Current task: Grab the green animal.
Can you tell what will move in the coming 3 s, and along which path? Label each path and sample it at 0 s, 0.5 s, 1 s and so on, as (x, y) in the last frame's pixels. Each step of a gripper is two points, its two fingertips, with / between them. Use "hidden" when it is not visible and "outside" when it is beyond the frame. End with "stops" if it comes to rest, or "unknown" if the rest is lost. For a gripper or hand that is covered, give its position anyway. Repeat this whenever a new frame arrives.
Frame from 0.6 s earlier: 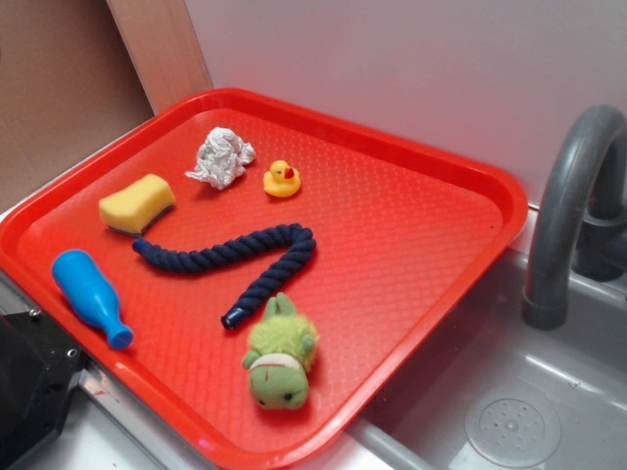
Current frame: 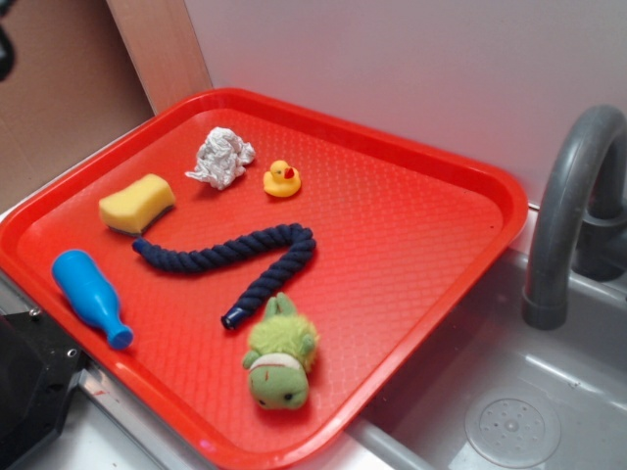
green plush animal: (280, 354) (280, 354) (280, 354) (280, 354) (280, 354) (252, 316) (212, 184)
black robot gripper: outside outside (176, 288)/(266, 296) (191, 332)/(277, 342) (235, 364)/(319, 372) (222, 319)/(282, 331) (189, 176)/(248, 197)

